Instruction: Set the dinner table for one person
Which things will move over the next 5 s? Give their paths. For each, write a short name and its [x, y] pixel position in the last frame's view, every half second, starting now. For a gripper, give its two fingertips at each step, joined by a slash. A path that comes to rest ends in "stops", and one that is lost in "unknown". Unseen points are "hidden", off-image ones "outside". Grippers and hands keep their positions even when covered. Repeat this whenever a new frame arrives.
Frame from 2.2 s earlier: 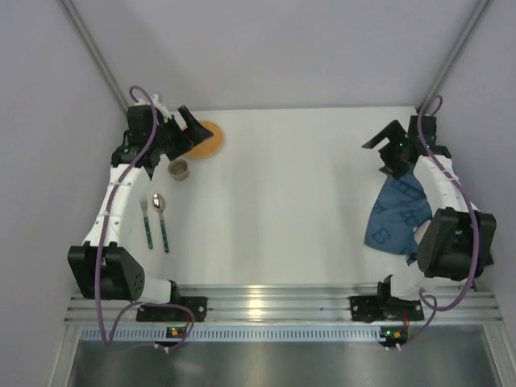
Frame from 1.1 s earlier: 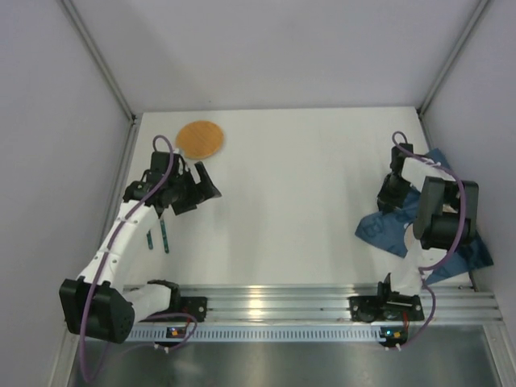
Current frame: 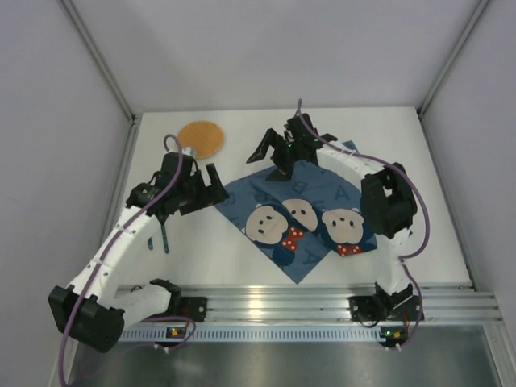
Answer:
blue cartoon placemat: [313, 207] [313, 207] [312, 209] [309, 211] [297, 218] [296, 224] [297, 227] [296, 227] [293, 220] [289, 209] [289, 209]
robot's left gripper: [204, 206]/[229, 197] [252, 246]/[278, 246] [277, 247]/[284, 247] [249, 243]/[249, 243] [217, 234]/[217, 234] [192, 225]/[220, 224] [186, 193]/[213, 188] [166, 178]/[191, 168] [164, 174]/[188, 163] [158, 173]/[181, 162] [161, 181]/[179, 172]
robot's right gripper: [249, 161]/[267, 178] [334, 161]/[351, 180] [344, 175]/[362, 193] [341, 193]/[359, 211] [338, 212]/[355, 232] [340, 217]/[358, 237] [333, 190]/[351, 209] [276, 168]/[289, 184] [264, 164]/[276, 179] [261, 158]/[273, 174] [310, 129]/[319, 148]

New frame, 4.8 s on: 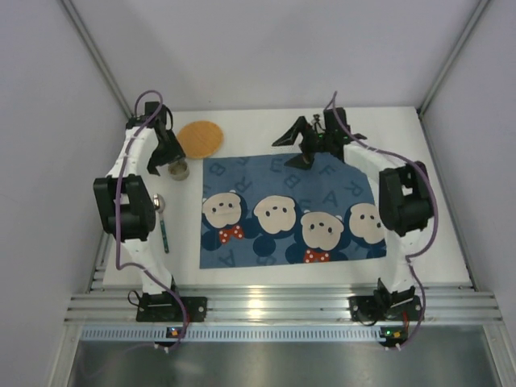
small beige cup: [178, 169] [177, 167] [175, 161] [175, 161] [175, 160] [179, 158] [195, 153] [264, 162] [276, 167] [287, 172] [295, 173]
robot's left gripper: [159, 174]/[179, 165] [165, 177]/[177, 171] [165, 170]/[175, 165] [164, 167]/[174, 162] [164, 162]/[172, 157] [169, 164]/[170, 163] [185, 152]/[186, 152] [256, 160]/[257, 160] [268, 165]/[270, 165] [281, 169]/[282, 170] [266, 162]/[291, 169]
robot's right gripper: [274, 145]/[286, 163] [344, 138]/[353, 159] [344, 143]/[356, 164] [344, 154]/[356, 174] [343, 157]/[356, 177] [342, 161]/[356, 181] [307, 137]/[327, 149] [282, 155]/[301, 160] [287, 170]/[301, 173] [291, 175]/[296, 176] [300, 176]/[301, 176]

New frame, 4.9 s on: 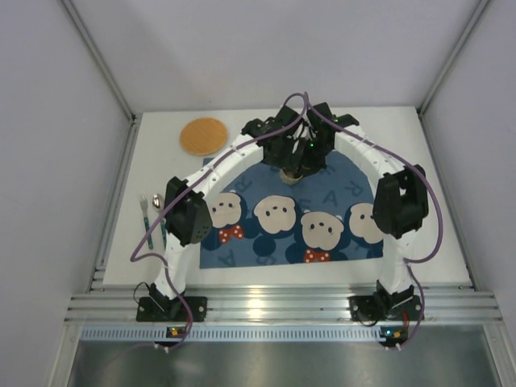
small beige cup: [291, 173] [323, 169] [348, 166] [340, 166] [335, 165] [339, 173] stops
round orange woven plate: [204, 136] [204, 136] [204, 136] [204, 136] [204, 136] [204, 136] [204, 136] [204, 136] [206, 135] [215, 128] [256, 167]
robot's left gripper: [269, 163]/[292, 170] [249, 157]/[275, 157] [207, 156]/[232, 150] [185, 159]/[209, 149] [181, 161]/[204, 150] [173, 164]/[194, 152] [180, 162]/[198, 148] [185, 153]/[191, 144] [192, 145]/[192, 145] [195, 137]/[195, 137] [244, 154]/[245, 154]
robot's right gripper: [298, 177]/[299, 177] [324, 166]/[325, 166] [354, 173]/[355, 173] [345, 174]/[346, 174] [340, 174]/[341, 174] [345, 182]/[351, 185] [348, 179]/[366, 187] [363, 166]/[383, 175] [364, 172]/[384, 181] [363, 171]/[383, 180] [364, 178]/[383, 187]

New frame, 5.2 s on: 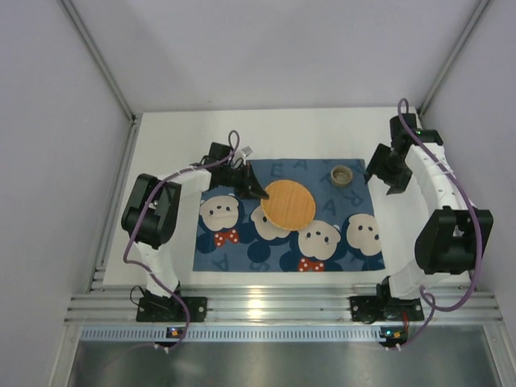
green-handled spoon: hidden hidden [162, 223] [162, 223] [162, 223] [163, 223] [169, 214] [212, 182] [284, 157] [304, 166] [320, 176]
robot's left gripper: [268, 196]/[268, 196] [259, 211]/[269, 207] [188, 203]/[202, 195] [157, 216]/[171, 210] [160, 219]/[167, 217] [159, 218]/[166, 215] [166, 220]/[166, 220] [199, 158]/[199, 158] [293, 158]/[293, 158] [298, 160]/[298, 160] [287, 164]/[306, 156]
robot's right gripper: [369, 183]/[388, 192] [373, 187]/[393, 197] [354, 189]/[377, 198] [343, 190]/[366, 198] [344, 193]/[367, 202] [346, 193]/[370, 202] [346, 193]/[369, 201] [313, 170]/[336, 174] [289, 179]/[303, 185] [296, 187]/[298, 188] [314, 195]/[314, 196]

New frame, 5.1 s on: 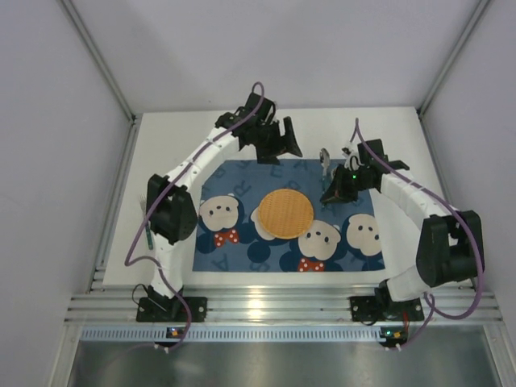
green-handled spoon: [324, 178] [328, 200] [330, 210] stops
green-handled fork: [147, 221] hidden [147, 221] [147, 221] [147, 221] [149, 220] [148, 218] [189, 201] [232, 200] [239, 210] [239, 210]
robot's left gripper: [279, 162]/[300, 154] [183, 192]/[204, 181] [152, 205]/[173, 193] [143, 207]/[164, 195] [125, 234]/[144, 220] [142, 242]/[158, 228] [155, 230]/[155, 229] [184, 191]/[184, 191] [234, 209]/[235, 209] [236, 223]/[245, 222] [223, 176]/[250, 175]
robot's right gripper: [322, 201]/[322, 201] [329, 222]/[329, 222] [329, 230]/[329, 230] [331, 229]/[346, 233] [335, 211]/[351, 215] [334, 215]/[351, 219] [334, 215]/[350, 220] [333, 212]/[349, 217] [336, 214]/[352, 219] [335, 217]/[355, 223] [326, 149]/[355, 155]

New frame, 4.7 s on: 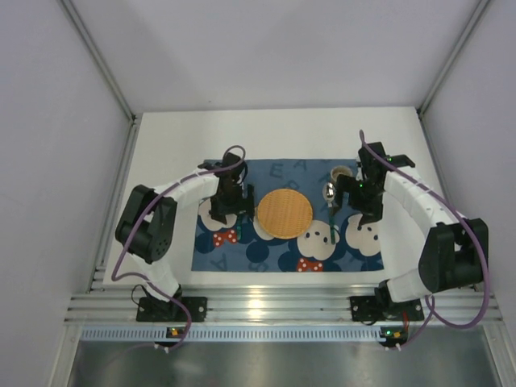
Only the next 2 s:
robot's left gripper: [227, 222]/[252, 219] [202, 165]/[230, 166] [170, 198]/[196, 198] [171, 191]/[196, 189] unknown
robot's right gripper: [332, 215]/[359, 223] [330, 158]/[359, 162] [333, 177]/[360, 178] [324, 176]/[349, 176] unknown

